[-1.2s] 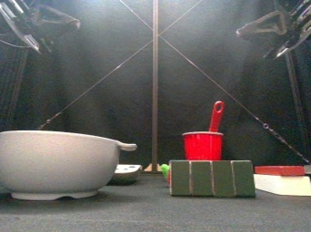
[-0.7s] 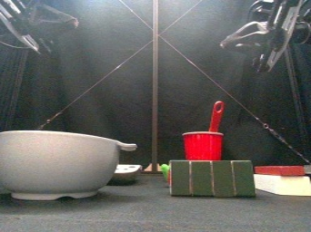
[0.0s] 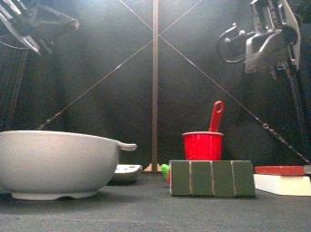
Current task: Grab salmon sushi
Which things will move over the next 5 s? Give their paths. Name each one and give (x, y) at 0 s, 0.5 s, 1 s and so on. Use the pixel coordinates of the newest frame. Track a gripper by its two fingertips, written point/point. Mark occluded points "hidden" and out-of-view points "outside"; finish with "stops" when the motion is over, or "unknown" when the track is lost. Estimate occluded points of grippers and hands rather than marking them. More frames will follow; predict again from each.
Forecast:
salmon sushi toy: (282, 180) (282, 180) (282, 180) (282, 180) (282, 180) (282, 180) (282, 180) (282, 180) (281, 180) (275, 171) (271, 166)
left gripper: (78, 23)/(77, 27) (78, 26)/(77, 29) (78, 27)/(77, 30) (78, 29)/(76, 32) (77, 30)/(76, 34) (77, 31)/(76, 35) (77, 32)/(75, 36) (77, 33)/(75, 36) stops
right gripper: (247, 72)/(252, 72) (268, 82)/(272, 80) (282, 109)/(286, 108) (288, 145)/(292, 143) (280, 154)/(292, 156) (271, 161)/(291, 162) (264, 168)/(290, 168) (266, 175)/(291, 172) (269, 175)/(286, 172) (264, 165)/(279, 163) (260, 160)/(275, 158)

